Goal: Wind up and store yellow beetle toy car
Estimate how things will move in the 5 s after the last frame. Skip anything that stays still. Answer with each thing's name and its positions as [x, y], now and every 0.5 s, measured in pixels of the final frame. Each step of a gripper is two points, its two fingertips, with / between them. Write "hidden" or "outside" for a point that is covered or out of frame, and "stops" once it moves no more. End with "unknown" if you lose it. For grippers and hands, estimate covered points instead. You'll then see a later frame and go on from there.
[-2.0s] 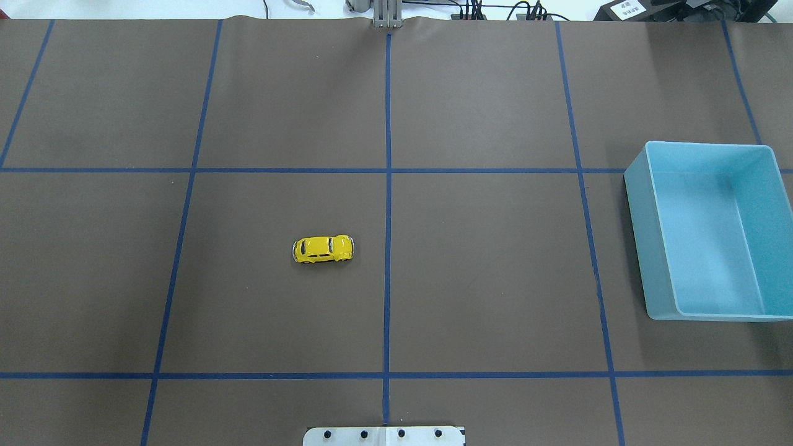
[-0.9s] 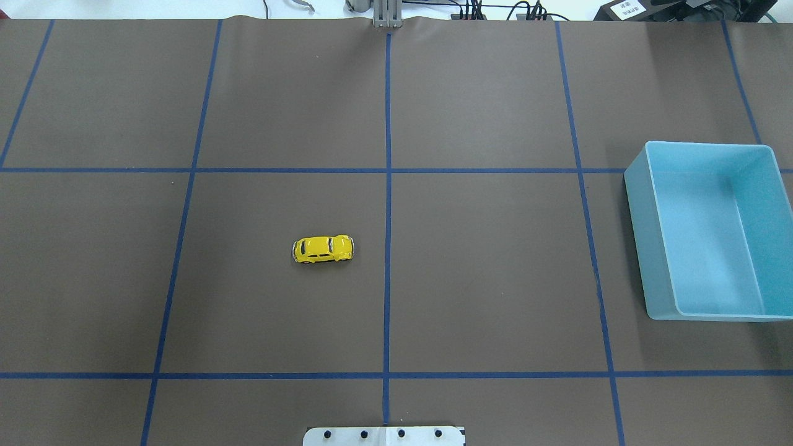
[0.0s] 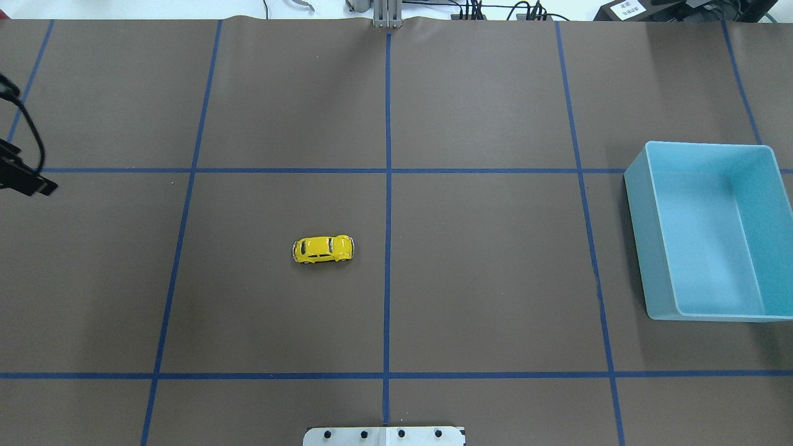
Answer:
yellow beetle toy car: [323, 249] [323, 249] [323, 249] [323, 249] [323, 249] [323, 249] [321, 245] [315, 233] [293, 212] [250, 220] [237, 232]
robot's left gripper: [12, 155]/[45, 188] [142, 196]/[165, 236] [215, 236]/[230, 281] [256, 211]/[269, 257] [292, 205]/[299, 251] [304, 222]/[305, 267] [313, 229]/[314, 272] [317, 229]/[318, 262] [291, 205]/[293, 225] [242, 212]/[243, 234] [228, 223]/[229, 245]

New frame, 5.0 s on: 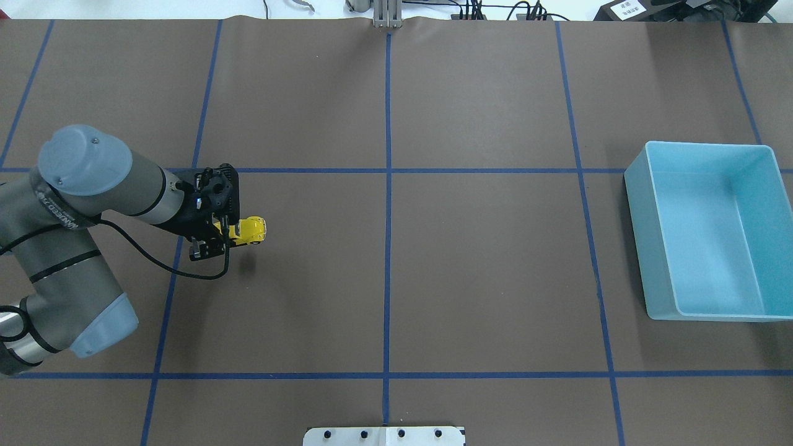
yellow beetle toy car: [237, 232] [236, 233] [231, 234] [222, 239] [217, 242] [212, 244] [209, 244] [207, 245] [205, 246] stops
robot's left gripper: [228, 223]/[229, 245] [230, 224]/[228, 245] [224, 226]/[223, 247] [216, 231]/[215, 251] [211, 234]/[209, 254] [205, 236]/[203, 256] [202, 235]/[201, 256] [201, 236]/[199, 257] [198, 237]/[196, 258] [195, 238]/[193, 259] [192, 239]/[190, 260]

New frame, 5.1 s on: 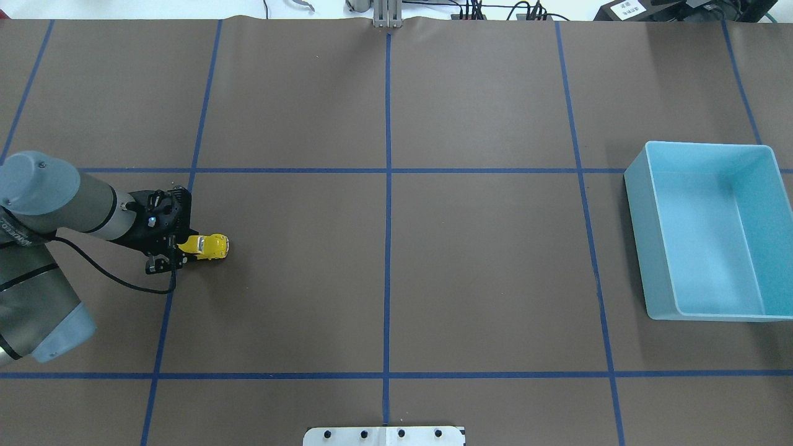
yellow beetle toy car: [200, 248] [215, 247] [230, 246] [247, 245] [319, 241] [358, 239] stops
robot's left gripper: [191, 240]/[190, 260] [191, 240]/[189, 261] [190, 233]/[187, 264] [187, 221]/[183, 265] [181, 217]/[176, 261] [172, 220]/[168, 265] [151, 220]/[147, 266] [123, 225]/[122, 271] [30, 217]/[43, 261] outside outside

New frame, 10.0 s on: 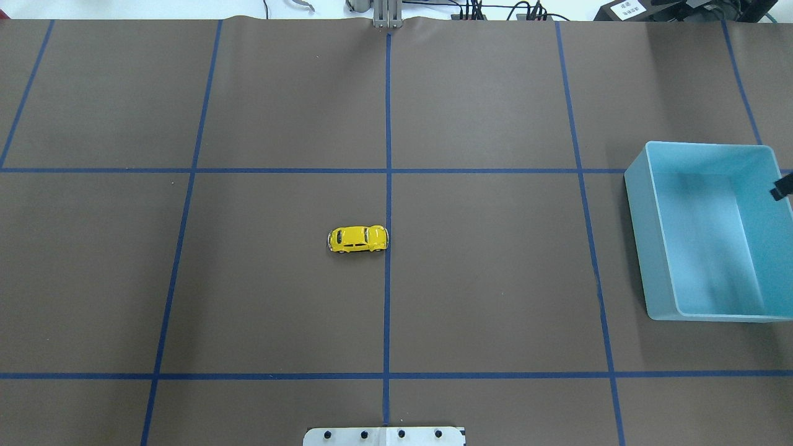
robot's right gripper: [778, 197]/outside [660, 161]/[704, 135] [592, 144]/[632, 114] [527, 138]/[561, 101] [488, 170]/[511, 130] [426, 233]/[444, 188] [380, 242]/[395, 196] [377, 237]/[383, 191] [375, 261]/[371, 217] [376, 275]/[371, 232] [375, 261]/[370, 217]

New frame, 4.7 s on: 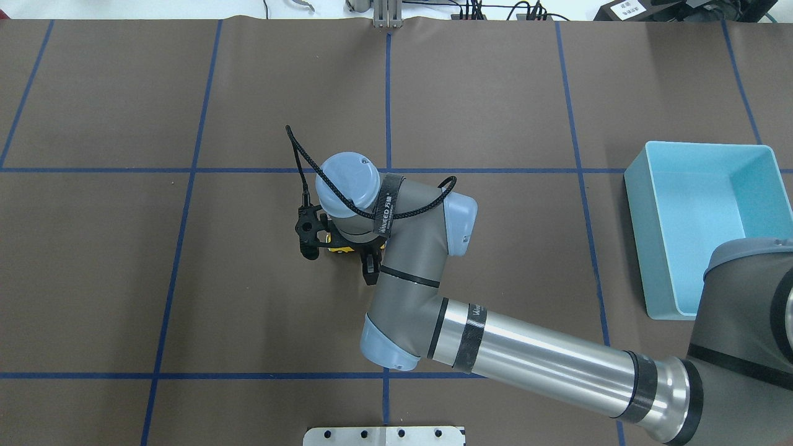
yellow beetle toy car: [358, 239] [356, 239] [356, 239] [356, 239] [356, 239] [359, 229] [384, 191] [505, 137] [610, 99] [643, 138] [676, 178]
robot's right gripper: [375, 273]/[370, 229] [375, 251]/[371, 207] [374, 254]/[370, 211] [374, 268]/[370, 225] [374, 268]/[369, 228] [369, 261]/[366, 233] [394, 210]/[393, 185] [500, 156]/[503, 130] [644, 119]/[654, 98] [730, 164]/[742, 147] [747, 188]/[759, 172]

